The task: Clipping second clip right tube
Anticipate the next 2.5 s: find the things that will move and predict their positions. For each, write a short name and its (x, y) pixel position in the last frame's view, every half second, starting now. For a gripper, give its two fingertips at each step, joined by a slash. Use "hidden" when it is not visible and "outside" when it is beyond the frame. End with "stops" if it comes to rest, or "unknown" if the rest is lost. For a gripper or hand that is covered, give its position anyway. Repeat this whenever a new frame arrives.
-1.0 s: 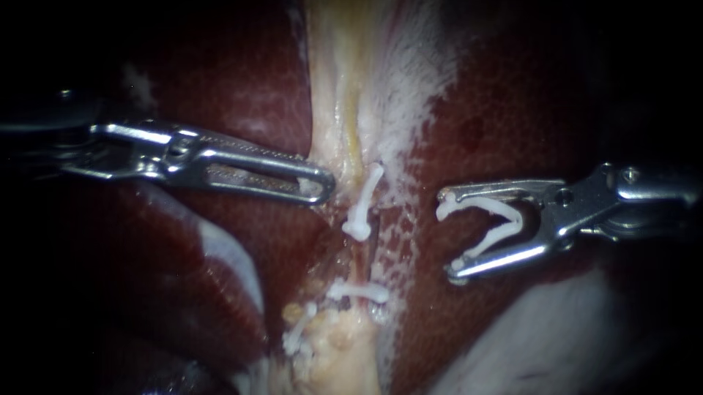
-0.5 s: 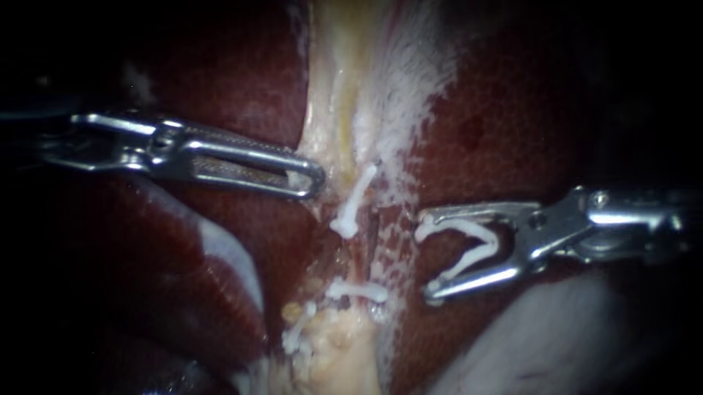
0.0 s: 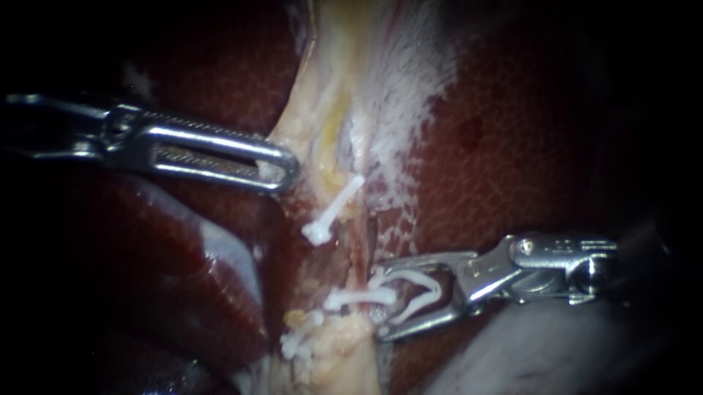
white surgical clip: (409, 291) (395, 296) (378, 302) (360, 307) (366, 306) (372, 304)
pale gallbladder tissue: (331, 112) (327, 118) stops
left gripper: (295, 174)/(292, 166) (293, 195)/(290, 187) (292, 202)/(288, 193) (290, 208)/(287, 199) (288, 201)/(285, 192) (286, 194)/(283, 185)
right gripper: (373, 270)/(378, 335) (364, 272)/(366, 337) (348, 277)/(347, 343) (333, 282)/(328, 350) (334, 290)/(331, 336) (335, 299)/(334, 321)

